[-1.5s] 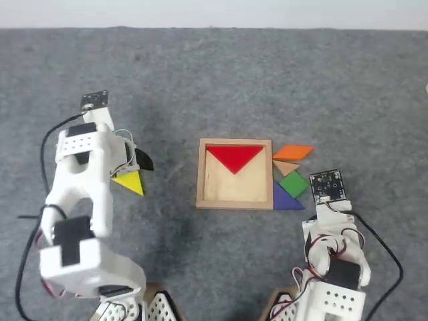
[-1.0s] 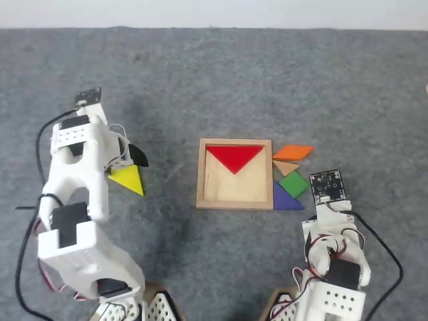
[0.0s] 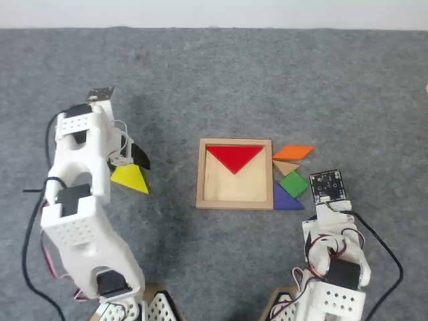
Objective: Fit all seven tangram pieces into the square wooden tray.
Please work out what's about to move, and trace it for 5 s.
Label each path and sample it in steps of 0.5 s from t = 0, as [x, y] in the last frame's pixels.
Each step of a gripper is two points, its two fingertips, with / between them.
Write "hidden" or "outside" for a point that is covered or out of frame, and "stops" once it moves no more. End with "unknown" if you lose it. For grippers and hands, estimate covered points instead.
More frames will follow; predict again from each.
yellow triangle: [131, 171] [132, 170] [133, 170] [133, 169] [134, 168] [134, 167] [134, 167] [137, 167] [144, 168] [146, 170] [148, 172]
left gripper: [112, 173]/[149, 170] [113, 176]/[150, 175] [114, 178]/[151, 179] [116, 177]/[153, 180] [121, 168]/[159, 174] [119, 165]/[157, 173] [113, 167]/[151, 174] [116, 167]/[154, 174] [123, 169]/[159, 177] [126, 170]/[158, 179] [129, 170]/[160, 179]

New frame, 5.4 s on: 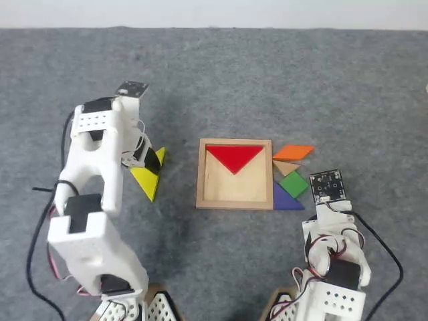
yellow triangle: [149, 173] [149, 173] [152, 175] [155, 176] [159, 177] [162, 180] [163, 181] [176, 187] [191, 191] [197, 193] [198, 192]
left gripper: [128, 167]/[158, 175] [128, 168]/[165, 177] [131, 173]/[165, 183] [135, 173]/[169, 184] [139, 174]/[172, 186] [143, 177]/[175, 191] [144, 178]/[173, 191] [157, 179]/[177, 191] [179, 188]/[195, 198] [195, 192]/[210, 202] [196, 194]/[212, 204]

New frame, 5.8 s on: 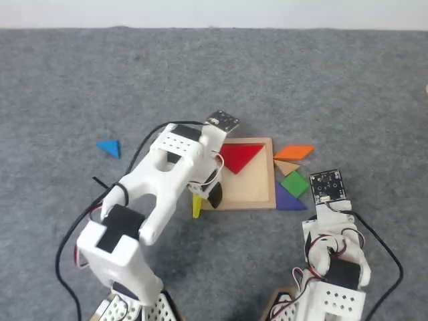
yellow triangle: [199, 189] [217, 187] [205, 179] [206, 158] [222, 166] [233, 178] [242, 190] [243, 188] [238, 177] [235, 169] [234, 169]
square wooden tray: [237, 174] [255, 175] [247, 181] [245, 181] [245, 181] [245, 181] [245, 181] [245, 180] [244, 179] stops
red triangle: [236, 154] [256, 156] [256, 164] [253, 169] [253, 171] [253, 171] [253, 171] [253, 168] [252, 165] [251, 161] [251, 161]
orange parallelogram: [294, 152] [308, 148] stops
small tan triangle: [287, 167] [306, 171] stops
green square: [295, 184] [311, 189] stops
purple triangle: [286, 200] [302, 205] stops
left gripper: [197, 196]/[215, 208] [214, 193]/[231, 207] [201, 183]/[214, 191] [203, 159]/[214, 165] [217, 167]/[228, 174] [230, 178]/[242, 187] [243, 188]/[254, 198] [241, 188]/[252, 197] [229, 180]/[240, 189] [217, 174]/[228, 182] [217, 162]/[229, 170]

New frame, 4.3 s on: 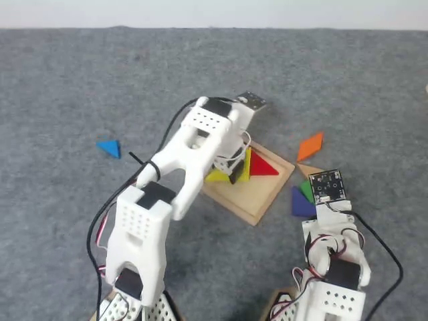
left gripper: [222, 176]/[233, 184] [217, 167]/[228, 175] [229, 164]/[241, 173] [249, 169]/[261, 177] [255, 167]/[268, 176] [255, 171]/[267, 180] [261, 171]/[273, 180] [267, 169]/[279, 179] [266, 164]/[278, 173] [238, 146]/[250, 153] [219, 143]/[231, 150]

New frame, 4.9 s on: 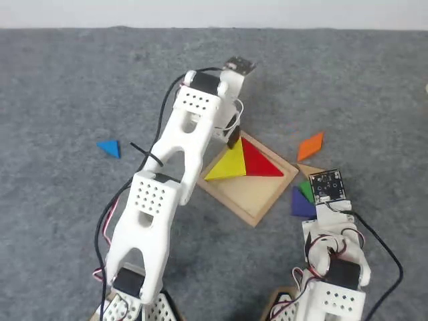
yellow triangle: [231, 165] [231, 166] [231, 166] [231, 166] [231, 166] [231, 166] [231, 166] [229, 159] [228, 157] [225, 158] [215, 162]
square wooden tray: [247, 178] [247, 178] [247, 178] [247, 178] [247, 178] [247, 178] [247, 178] [245, 172] [243, 170] [241, 168] [234, 166]
red triangle: [257, 163] [260, 163] [260, 163] [260, 163] [260, 163] [260, 163] [260, 163] [258, 157] [256, 154] [252, 152] [238, 147]
purple triangle: [302, 205] [302, 205] [302, 205] [302, 205] [302, 205] hidden hidden hidden hidden hidden [318, 212]
left gripper: [219, 142]/[231, 148] [218, 148]/[230, 155] [207, 118]/[219, 123] [152, 150]/[165, 153] [155, 161]/[168, 163] [177, 168]/[189, 173] [182, 182]/[194, 188] [179, 176]/[190, 182] [181, 168]/[192, 173] [183, 165]/[194, 170] [179, 179]/[190, 185]
right gripper: [324, 243]/[313, 245] [324, 243]/[313, 245] [323, 243]/[312, 245] [326, 238]/[316, 241] [308, 217]/[298, 220] [293, 213]/[282, 216] [286, 209]/[276, 213] [282, 198]/[272, 202] [282, 193]/[271, 197] [282, 188]/[271, 192] [280, 178]/[270, 181]

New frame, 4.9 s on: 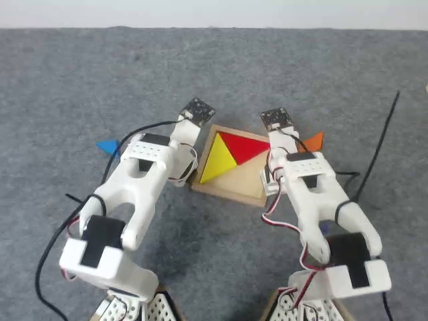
yellow triangle: [218, 160] [205, 167] stops
square wooden tray: [236, 165] [225, 167] stops
red triangle: [241, 146] [226, 148] stops
left gripper: [180, 179]/[191, 185] [173, 183]/[185, 188] [170, 182]/[183, 187] stops
right gripper: [282, 179]/[272, 182] [273, 172]/[262, 175] [293, 163]/[282, 165] [314, 154]/[302, 154] [314, 150]/[304, 146] [314, 152]/[304, 146] [321, 147]/[311, 141] [318, 146]/[309, 139] stops

